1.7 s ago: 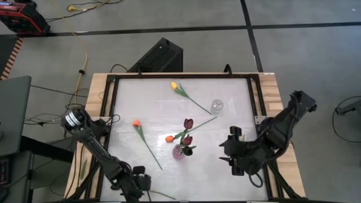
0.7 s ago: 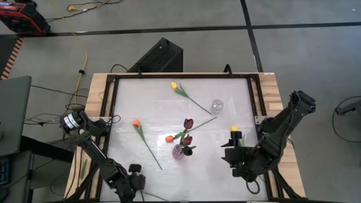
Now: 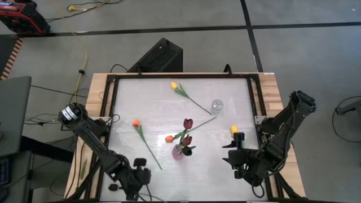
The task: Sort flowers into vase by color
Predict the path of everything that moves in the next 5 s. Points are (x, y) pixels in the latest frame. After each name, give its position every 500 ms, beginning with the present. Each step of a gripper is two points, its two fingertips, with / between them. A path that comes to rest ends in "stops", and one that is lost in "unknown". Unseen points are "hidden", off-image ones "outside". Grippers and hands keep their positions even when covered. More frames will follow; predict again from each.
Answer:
dark purple tulip: (138, 192) (137, 193) (139, 184) (147, 165) (152, 145) (158, 127) (168, 112) (175, 102) (175, 101) (175, 99) (184, 92)
robot's left gripper: (146, 183)/(146, 185) (139, 188)/(138, 195) (139, 184)/(139, 185) (150, 163)/(150, 163) (148, 161)/(148, 161) (160, 120)/(160, 120) (174, 98)/(174, 98) (180, 98)/(180, 98) (179, 99)/(179, 99) (178, 95)/(178, 95) (171, 83)/(173, 87)
robot's right gripper: (223, 157)/(223, 146) (223, 157)/(222, 146) (222, 157)/(222, 146) (221, 155)/(221, 144) (224, 152)/(223, 140) (218, 119)/(216, 115) (204, 84)/(201, 78) (194, 82)/(192, 74) (190, 83)/(187, 76) (188, 86)/(187, 86) (209, 93)/(209, 93)

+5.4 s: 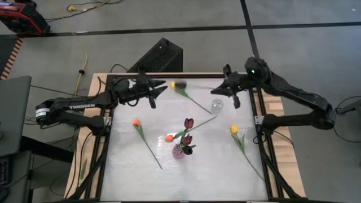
dark purple tulip: (199, 87) (194, 86) (189, 86) (185, 86) (180, 85) (162, 90) (147, 109) (161, 130) (163, 131) (162, 130) (166, 134)
robot's left gripper: (166, 82)/(167, 86) (174, 84)/(175, 90) (186, 83)/(188, 92) (186, 83)/(187, 90) (187, 85)/(187, 85) (164, 79)/(164, 79) (154, 119)/(154, 119) (166, 132)/(166, 132) (169, 134)/(169, 134) (166, 131)/(166, 131) (170, 135)/(170, 135)
robot's right gripper: (210, 94)/(210, 94) (195, 88)/(195, 88) (190, 92)/(190, 92) (190, 93)/(190, 93) (193, 96)/(191, 89) (211, 117)/(207, 110) (207, 129)/(205, 121) (206, 133)/(204, 124) stops

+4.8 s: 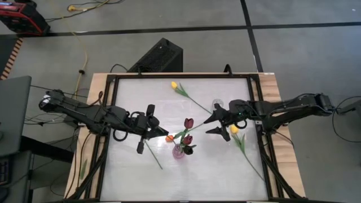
dark purple tulip: (164, 131) (170, 138) (175, 143) stops
orange tulip: (188, 131) (188, 131) (188, 131) (188, 131) (188, 131) (188, 131) (188, 131) (194, 118) (206, 97) (217, 76) (214, 73)
robot's left gripper: (168, 134)/(168, 134) (174, 139)/(174, 139) (179, 145)/(179, 145) (171, 140)/(170, 146) (158, 127)/(158, 133) (160, 122)/(160, 127) stops
robot's right gripper: (206, 132)/(204, 123) (206, 132)/(204, 123) (206, 132)/(204, 123) (206, 133)/(205, 124) (200, 138)/(199, 129) (195, 134)/(194, 125) (194, 133)/(193, 125) (194, 123)/(194, 123) (200, 102)/(200, 101) (216, 84)/(216, 84) (215, 81)/(215, 81)

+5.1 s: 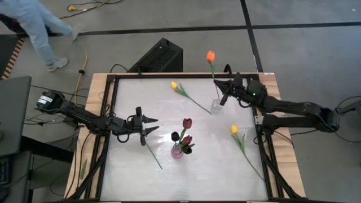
orange tulip: (213, 73) (210, 77) (211, 80) (213, 84) stops
yellow tulip: (244, 149) (244, 149) (244, 149) (244, 149) (244, 149) (244, 149) (244, 149) (241, 148) (228, 140) (215, 111) (221, 98)
robot's right gripper: (214, 81)/(214, 81) (211, 84)/(211, 84) (215, 93)/(215, 92) (222, 107)/(223, 104) (227, 139)/(229, 134) (240, 157)/(244, 152) (246, 155)/(250, 151) (246, 158)/(249, 155) (231, 152)/(231, 152) (213, 121)/(213, 121) (223, 91)/(223, 91)

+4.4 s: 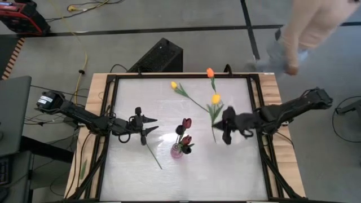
yellow tulip: (214, 114) (220, 101) (226, 88) (230, 84) (232, 92) (234, 95) stops
robot's right gripper: (212, 127)/(212, 127) (222, 94)/(222, 94) (224, 86)/(224, 86) (222, 90)/(223, 89) (225, 104)/(229, 99) (234, 125)/(236, 121) (223, 154)/(222, 149) (194, 138)/(196, 132) (183, 114)/(186, 109) (187, 101)/(190, 98) (188, 99)/(192, 95)

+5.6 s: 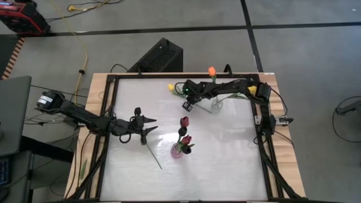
yellow tulip: (186, 98) (185, 93) (184, 89) (210, 93) (217, 81) (218, 82) (217, 86) (215, 90) stops
robot's right gripper: (188, 101)/(188, 101) (172, 99)/(172, 99) (180, 93)/(180, 93) (209, 100)/(209, 100) (217, 87)/(217, 87) (220, 83)/(220, 83) (215, 88)/(216, 87) (218, 93)/(221, 89) (210, 114)/(212, 108) (190, 138)/(191, 131) (165, 179)/(165, 172)

